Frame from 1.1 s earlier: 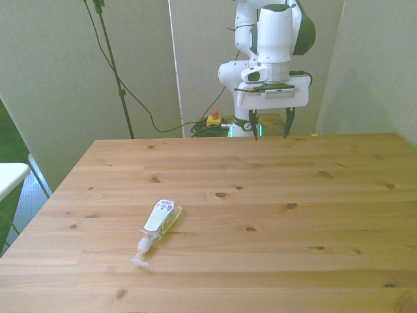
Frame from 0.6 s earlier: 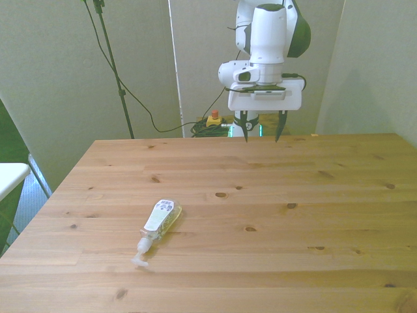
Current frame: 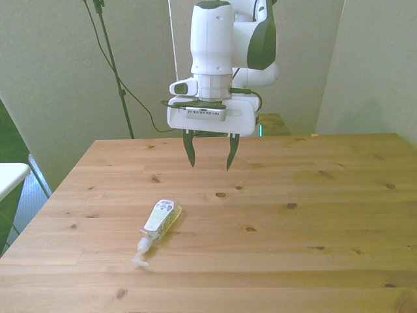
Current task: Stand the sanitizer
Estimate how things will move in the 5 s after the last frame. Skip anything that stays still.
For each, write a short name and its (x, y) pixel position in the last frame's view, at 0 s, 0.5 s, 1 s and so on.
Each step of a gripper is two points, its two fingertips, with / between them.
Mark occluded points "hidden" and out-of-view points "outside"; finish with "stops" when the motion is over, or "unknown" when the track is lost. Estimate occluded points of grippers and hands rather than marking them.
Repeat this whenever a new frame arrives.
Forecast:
clear sanitizer pump bottle: (158, 228) (158, 228) (158, 228) (158, 228) (158, 228) (157, 228) (155, 227) (153, 225) (158, 224) (171, 224) (205, 228)
two-finger robot gripper: (193, 167)/(227, 171) (154, 188)/(187, 197) (126, 222)/(159, 233) (126, 234)/(156, 245) (126, 247)/(154, 257) (125, 253)/(148, 262) (121, 248)/(138, 256) (116, 244)/(128, 251) (122, 231)/(131, 237) (137, 212)/(145, 219) (176, 209)/(182, 217)

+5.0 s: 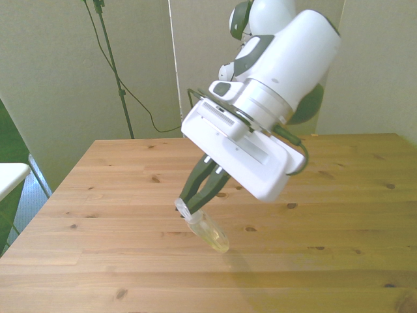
clear sanitizer pump bottle: (205, 228) (212, 255) (219, 266) (226, 276) (232, 276) (237, 274) stops
two-finger robot gripper: (176, 209)/(182, 217) (190, 229)/(194, 238) (201, 238)/(206, 247) (212, 247)/(217, 255) (218, 243)/(228, 259) (220, 237)/(237, 264) (215, 232)/(244, 272) (218, 218)/(255, 255) (223, 199)/(262, 226) (226, 188)/(264, 205) (228, 180)/(265, 186)

